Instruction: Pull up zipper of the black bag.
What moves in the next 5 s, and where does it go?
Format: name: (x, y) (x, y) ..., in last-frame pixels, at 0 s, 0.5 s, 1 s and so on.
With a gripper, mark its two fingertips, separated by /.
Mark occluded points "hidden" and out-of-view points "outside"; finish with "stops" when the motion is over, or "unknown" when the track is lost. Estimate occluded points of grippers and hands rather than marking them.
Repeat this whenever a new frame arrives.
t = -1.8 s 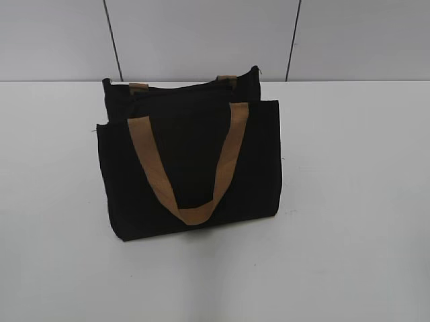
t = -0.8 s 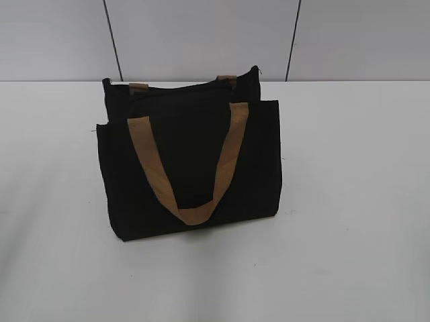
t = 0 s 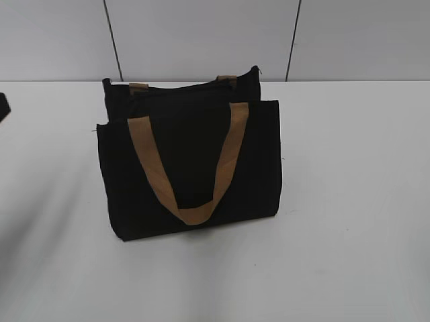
robot's left gripper: outside/(7, 103) (42, 136)/(68, 137) (54, 173)/(79, 176) (76, 173)/(99, 180) (86, 188)/(105, 196) (100, 165)/(118, 175) (116, 161)/(131, 170) (123, 165)/(126, 167) (103, 115)/(103, 115) (75, 73)/(75, 74) (70, 67)/(71, 67)

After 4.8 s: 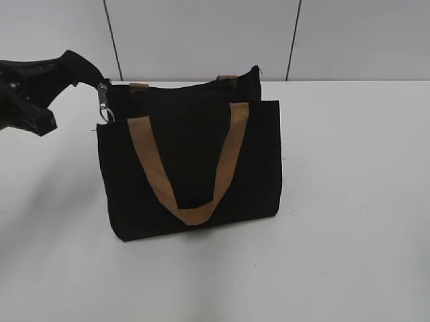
robot's left gripper: (71, 67)/(71, 67) (71, 50)/(71, 50) (80, 48)/(81, 48) (81, 48)/(81, 48) stops
robot's right gripper: outside outside outside (298, 160)/(316, 125) (146, 134)/(166, 105) (97, 129)/(114, 109) (98, 124)/(115, 106) (104, 121)/(121, 104) (110, 123)/(127, 106) (105, 119)/(124, 104) (104, 114)/(120, 103)

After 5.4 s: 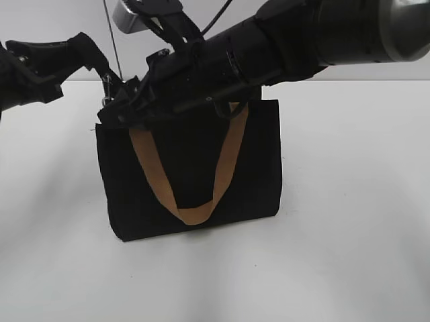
robot's left gripper: (84, 50)/(84, 50) (84, 50)/(84, 50) (81, 71)/(82, 71) (75, 90)/(75, 90) (64, 107)/(64, 107) (60, 107)/(61, 107) (60, 109)/(60, 109) (59, 109)/(60, 109) (66, 111)/(68, 111) (42, 120)/(67, 117) (12, 106)/(42, 98)
robot's right gripper: (103, 117)/(119, 107) (104, 109)/(111, 105) (104, 89)/(104, 89) (133, 94)/(133, 94) (148, 87)/(148, 87) (172, 83)/(172, 83) (223, 84)/(223, 84) (260, 91)/(260, 91) (252, 84)/(259, 83) (268, 77)/(287, 71) (296, 88)/(316, 79)

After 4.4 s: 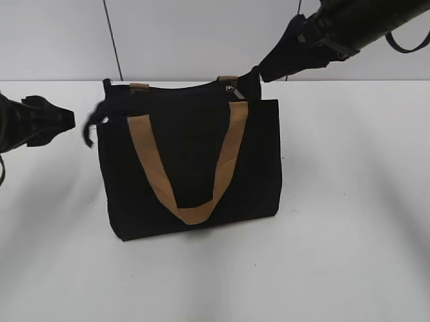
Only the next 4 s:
robot's left gripper: (50, 123)/(74, 121) (16, 106)/(45, 98) outside outside outside stops
robot's right gripper: (264, 75)/(282, 70) (293, 80)/(313, 72) (356, 127)/(379, 110) outside outside stops

